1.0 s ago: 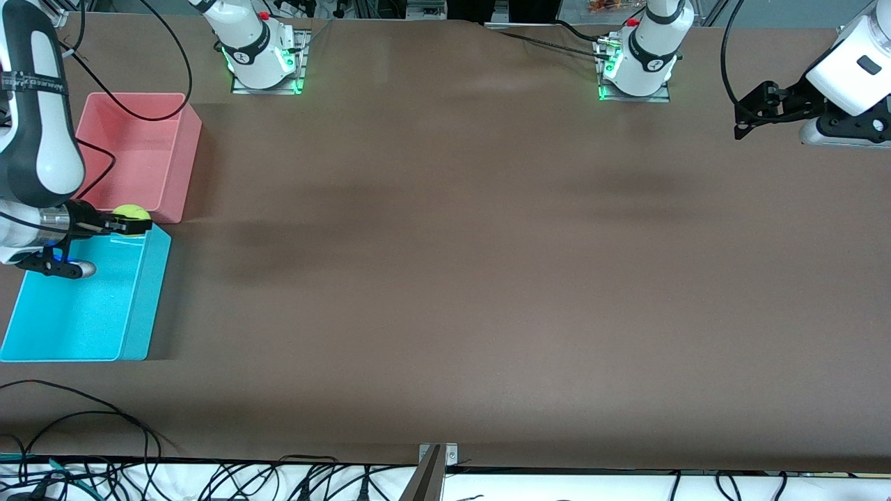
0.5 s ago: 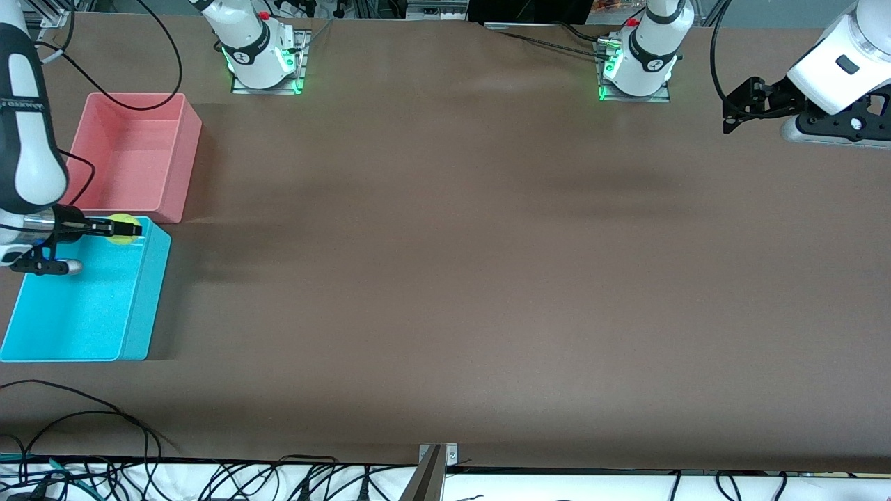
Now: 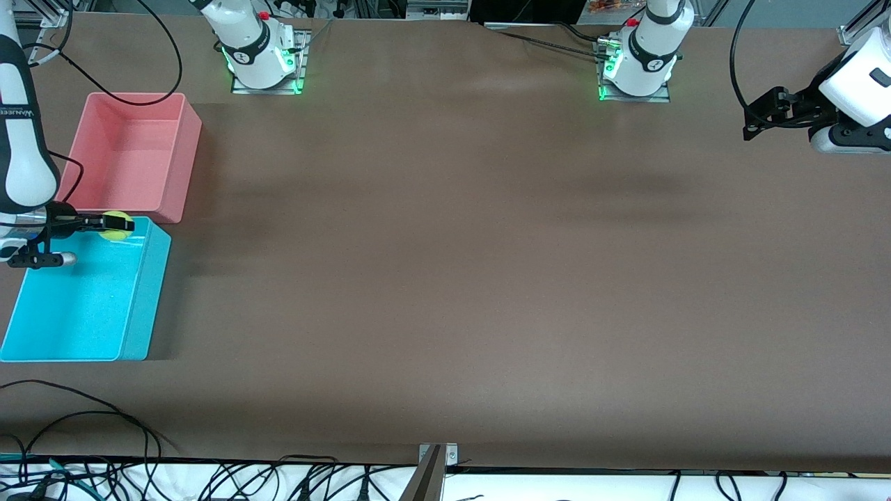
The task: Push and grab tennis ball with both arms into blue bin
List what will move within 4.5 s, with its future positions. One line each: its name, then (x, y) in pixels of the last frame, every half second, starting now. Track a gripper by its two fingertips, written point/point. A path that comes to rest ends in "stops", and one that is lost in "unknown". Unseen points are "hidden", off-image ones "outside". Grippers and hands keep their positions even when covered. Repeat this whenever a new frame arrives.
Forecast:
yellow tennis ball: (116, 225) (124, 234) (131, 244) (136, 253) stops
robot's right gripper: (109, 227)/(131, 227) (114, 232)/(136, 230) (109, 231)/(139, 226) (94, 231)/(125, 224) (66, 226)/(99, 218) (24, 216)/(64, 211) (33, 198)/(83, 200) (50, 169)/(105, 168) (58, 158)/(111, 160) (53, 152)/(107, 155)

